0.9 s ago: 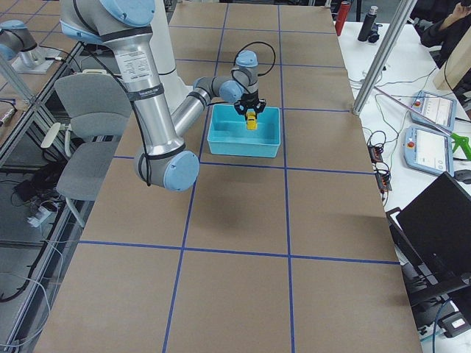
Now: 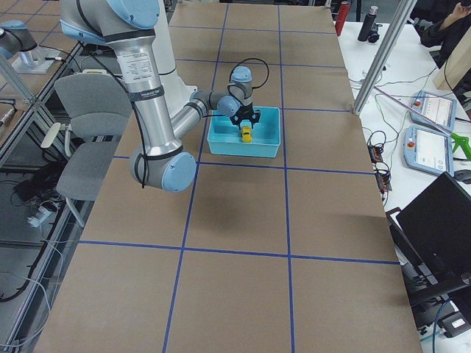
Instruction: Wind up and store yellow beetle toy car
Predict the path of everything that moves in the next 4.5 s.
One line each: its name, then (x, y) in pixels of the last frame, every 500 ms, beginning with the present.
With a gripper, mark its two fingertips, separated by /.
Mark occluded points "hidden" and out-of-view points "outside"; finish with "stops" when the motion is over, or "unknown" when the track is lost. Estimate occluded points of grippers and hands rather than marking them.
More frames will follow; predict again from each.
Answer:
robot's right gripper: (240, 129)/(252, 128) (240, 119)/(258, 119) (272, 111)/(289, 121) (295, 179)/(303, 200) (283, 216)/(285, 240) (281, 219)/(283, 243) stops

